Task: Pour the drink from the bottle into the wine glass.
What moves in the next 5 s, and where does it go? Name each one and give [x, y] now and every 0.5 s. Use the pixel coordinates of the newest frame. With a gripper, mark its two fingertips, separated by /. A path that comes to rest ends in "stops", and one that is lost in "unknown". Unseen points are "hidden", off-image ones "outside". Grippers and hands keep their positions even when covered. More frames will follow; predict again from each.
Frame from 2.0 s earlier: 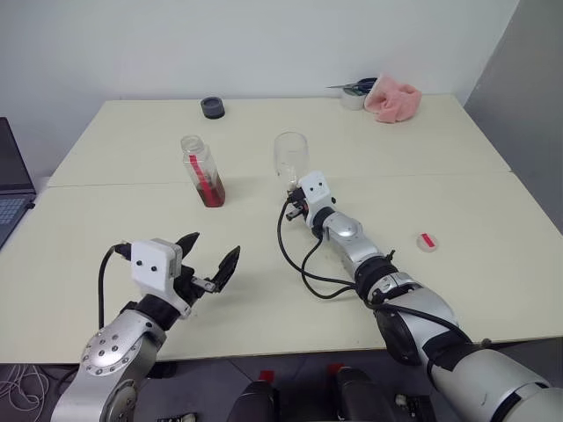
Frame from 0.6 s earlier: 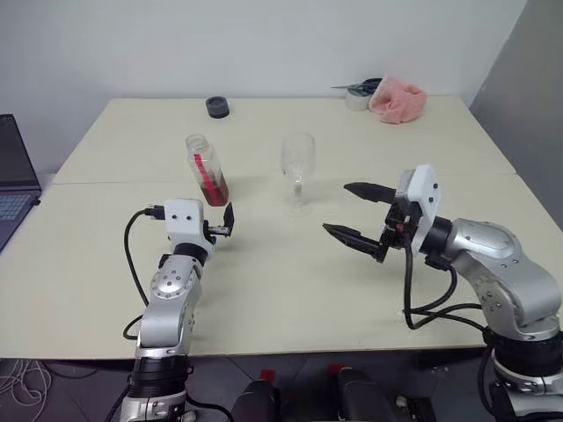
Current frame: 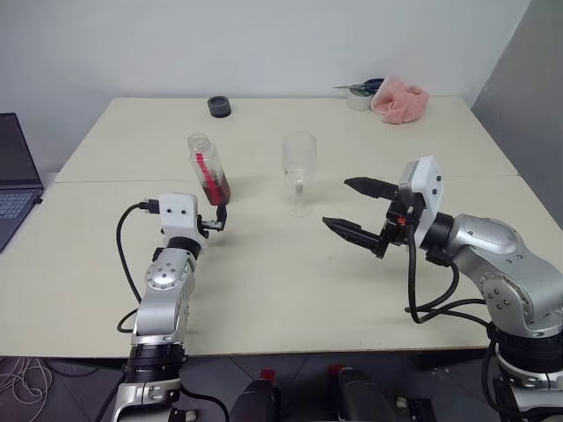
clear drink bottle with red stripe: [208, 171] [208, 171] [208, 171] [211, 162] [215, 147] [219, 132] [245, 88] [250, 100] [254, 107] stops
left gripper: [181, 197]/[223, 199] [189, 186]/[229, 189] [191, 178]/[227, 180] [196, 164]/[229, 166] [200, 147]/[232, 150] [204, 130]/[235, 134] [234, 77]/[258, 97] [249, 86]/[253, 117] [256, 93]/[254, 125] stops
right gripper: [344, 181]/[322, 218] [346, 178]/[323, 215] [351, 175]/[326, 210] [353, 168]/[327, 202] [356, 160]/[329, 193] [359, 151]/[330, 185] [359, 119]/[326, 151] [353, 113]/[319, 142] [352, 118]/[318, 147] stops

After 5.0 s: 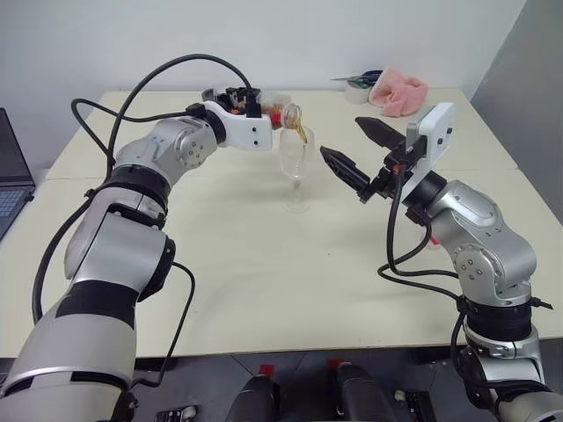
clear drink bottle with red stripe: [254, 104] [253, 95] [253, 93] [253, 93] [253, 92] [255, 91] [255, 91] [248, 76] [238, 55] [215, 61] [190, 151]
left gripper: [259, 90]/[252, 122] [257, 78]/[250, 111] [257, 76]/[250, 109] [257, 76]/[250, 110] [258, 76]/[250, 110] [259, 73]/[251, 108] [259, 73]/[251, 107] [247, 63]/[250, 92] [228, 49]/[248, 69] [197, 64]/[230, 72] [175, 156]/[206, 154]
right gripper: [355, 119]/[320, 147] [356, 119]/[321, 146] [357, 119]/[322, 146] [357, 119]/[322, 147] [357, 121]/[322, 148] [357, 123]/[322, 150] [357, 123]/[322, 150] [355, 126]/[321, 155] [353, 130]/[320, 161] [346, 151]/[318, 189] [342, 189]/[322, 231]

